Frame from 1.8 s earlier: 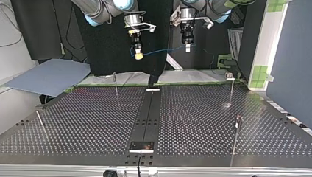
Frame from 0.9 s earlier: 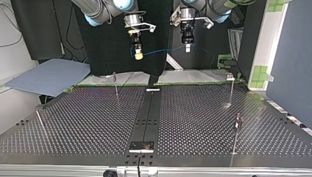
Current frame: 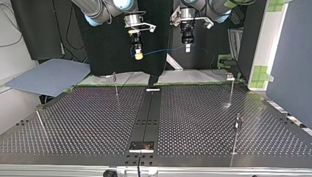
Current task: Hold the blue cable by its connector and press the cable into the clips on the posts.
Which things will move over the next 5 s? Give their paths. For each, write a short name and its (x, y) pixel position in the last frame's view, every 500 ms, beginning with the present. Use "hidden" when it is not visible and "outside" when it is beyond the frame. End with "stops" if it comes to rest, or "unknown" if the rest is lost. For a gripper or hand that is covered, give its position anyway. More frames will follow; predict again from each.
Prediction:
blue cable: (178, 48) (178, 48) (178, 48) (178, 48) (179, 46) (180, 46) (180, 47) (180, 47) (182, 56) (183, 65) (185, 74)
robot's left gripper: (188, 51) (188, 51) (188, 51) (188, 51) (188, 50) (188, 49) (188, 49) (188, 52) (192, 59) (199, 66) (206, 77)
robot's right gripper: (139, 56) (139, 56) (139, 56) (139, 56) (143, 52) (144, 49) (144, 49) (144, 51) (144, 64) (146, 75) (144, 79)

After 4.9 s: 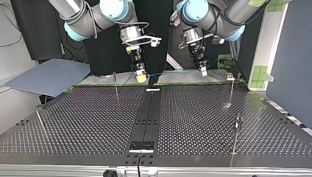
blue cable: (183, 73) (190, 80) (201, 82) (208, 88) (216, 95) (223, 102) (225, 107) (225, 109) (227, 111) (226, 114) (224, 114)
robot's left gripper: (204, 75) (214, 82) (227, 81) (235, 89) (244, 96) (254, 108) (257, 112) (260, 118) (262, 120) (266, 123) (262, 124)
robot's right gripper: (143, 78) (148, 84) (154, 92) (159, 94) (166, 99) (170, 102) (167, 106) (165, 107) (166, 107) (162, 109) (160, 110)

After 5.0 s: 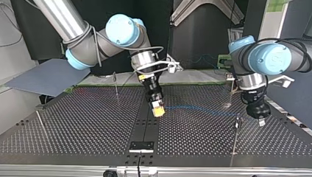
blue cable: (224, 114) (220, 112) (218, 112) (217, 111) (218, 113) (217, 115) (218, 113) stops
robot's left gripper: (262, 124) (261, 128) (259, 128) (262, 135) (266, 141) (267, 141) (267, 141) (266, 141) (264, 135) (263, 130) (259, 119)
robot's right gripper: (160, 110) (152, 113) (146, 114) (145, 124) (143, 126) (140, 134) (143, 133) (144, 132) (147, 131) (148, 130) (150, 129)

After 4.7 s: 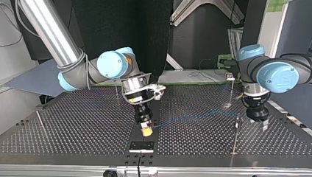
blue cable: (218, 112) (218, 112) (217, 110) (216, 105) (215, 104) (215, 107) stops
robot's left gripper: (259, 125) (257, 117) (250, 111) (244, 105) (238, 104) (242, 111) (241, 110) (242, 110) (243, 109) stops

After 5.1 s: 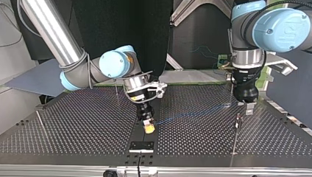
blue cable: (216, 107) (214, 106) (196, 98) (178, 89) (167, 84) (166, 83) (165, 82) (166, 81) (166, 80) (168, 79) (170, 78)
robot's left gripper: (245, 108) (236, 107) (226, 105) (208, 104) (197, 108) (191, 103) (185, 105) (183, 102) (184, 104) (182, 103) (177, 100)
robot's right gripper: (151, 126) (151, 126) (150, 126) (150, 126) (150, 126) (150, 126) (150, 125) (151, 121) (151, 120) (151, 118) (154, 117)

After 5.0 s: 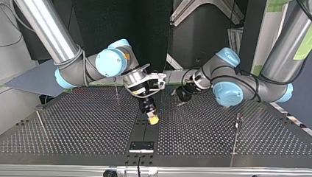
blue cable: (170, 78) (169, 78) (168, 79) (168, 80) (168, 81) (169, 81) (170, 82) (171, 83) (178, 86) (190, 91) (198, 94)
robot's left gripper: (177, 100) (175, 99) (172, 101) (170, 103) (166, 101) (163, 103) (161, 106) (164, 106) (175, 109) (189, 108) (202, 105)
robot's right gripper: (154, 117) (154, 117) (155, 117) (155, 117) (155, 116) (157, 116) (157, 116) (157, 116) (157, 116) (157, 113) (159, 111)

